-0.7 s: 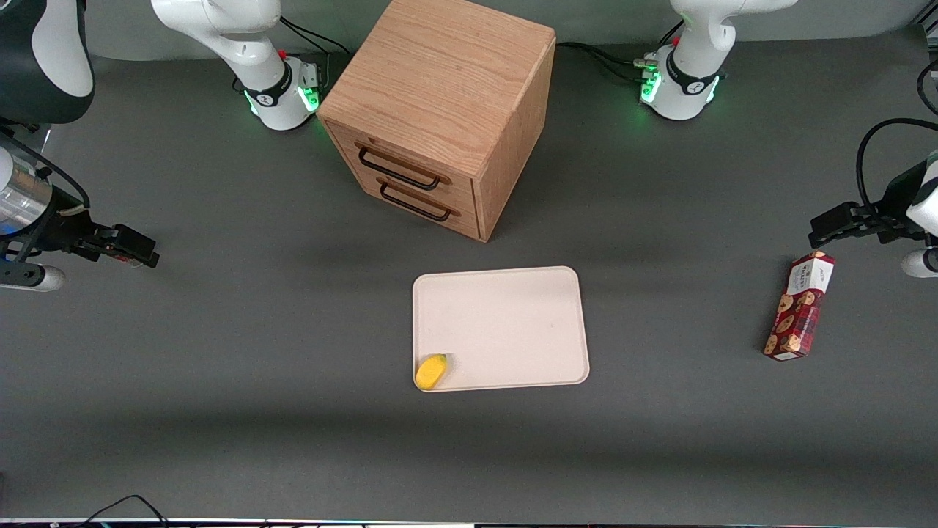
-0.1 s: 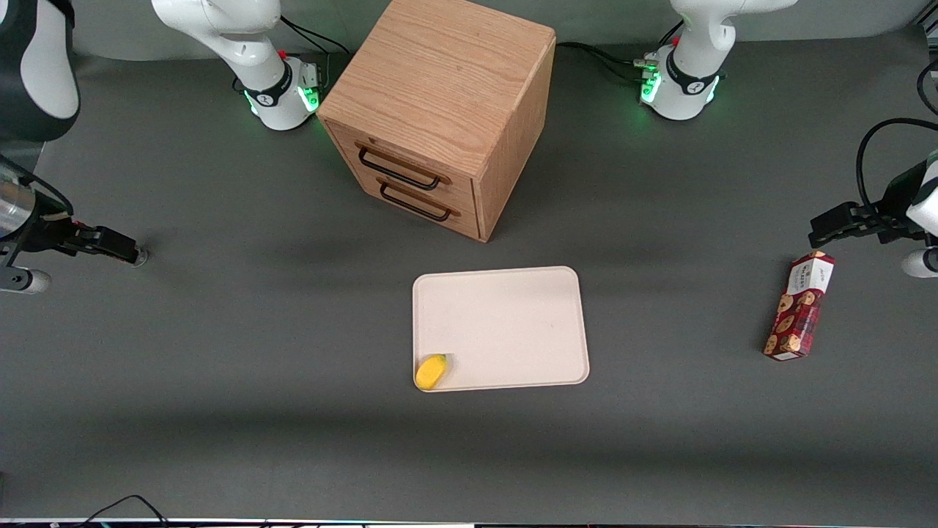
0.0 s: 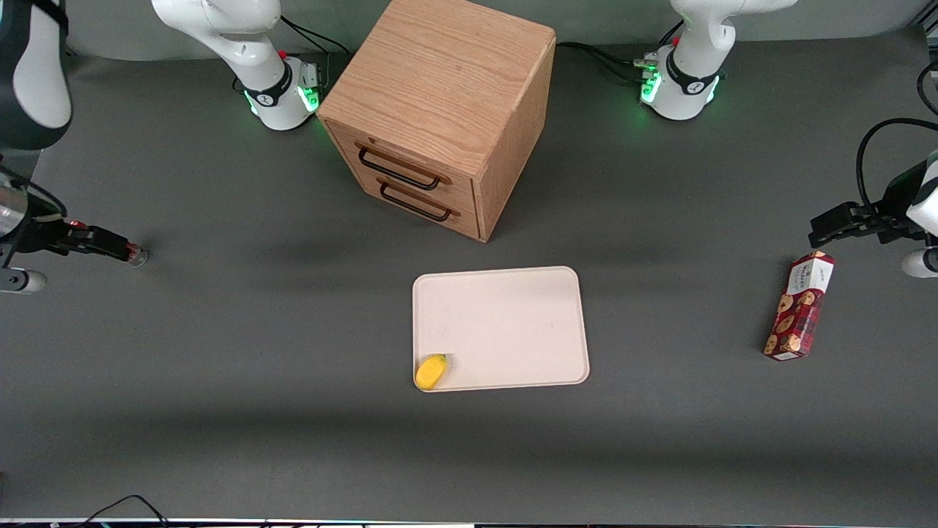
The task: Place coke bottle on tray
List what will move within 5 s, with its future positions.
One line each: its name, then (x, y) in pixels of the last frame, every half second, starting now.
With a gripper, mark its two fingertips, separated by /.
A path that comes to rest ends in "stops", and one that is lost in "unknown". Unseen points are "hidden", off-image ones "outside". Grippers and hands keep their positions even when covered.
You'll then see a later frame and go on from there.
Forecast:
red coke bottle: (111, 245) (111, 245) (111, 245) (111, 245) (111, 245) (111, 245) (106, 251) (97, 263) (148, 263) (265, 262) (385, 277)
gripper: (72, 250)/(126, 256) (18, 248)/(69, 247) (37, 238)/(82, 233) (59, 232)/(101, 227) (75, 238)/(110, 233) (87, 241)/(110, 237) (85, 244)/(104, 241) (59, 260)/(80, 258) (95, 256)/(120, 259) (248, 244)/(273, 252) (368, 269)/(390, 280)

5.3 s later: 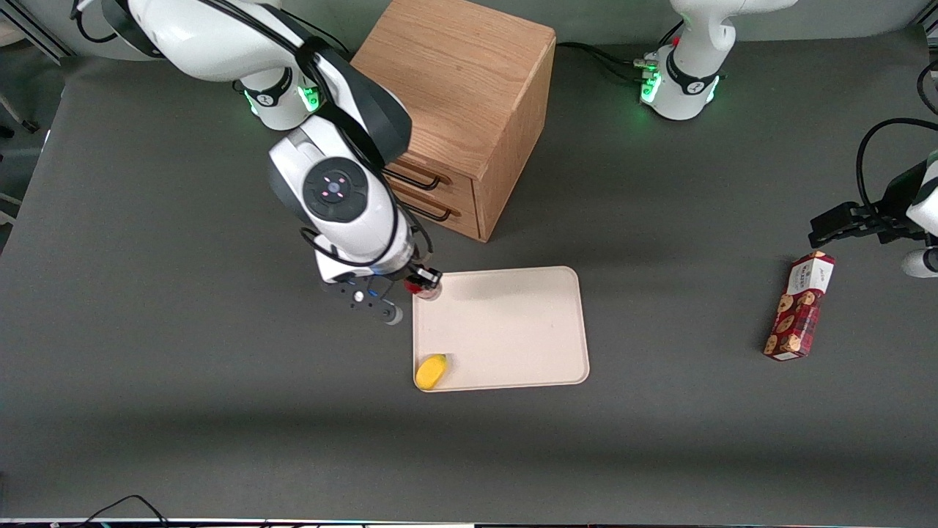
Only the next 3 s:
red coke bottle: (419, 285) (425, 301) (428, 313) stops
gripper: (404, 273)/(425, 283) (410, 290)/(429, 300) (417, 301)/(435, 310) (418, 302)/(440, 313) (403, 300)/(443, 315) (295, 298)/(345, 304) (122, 276)/(178, 274)

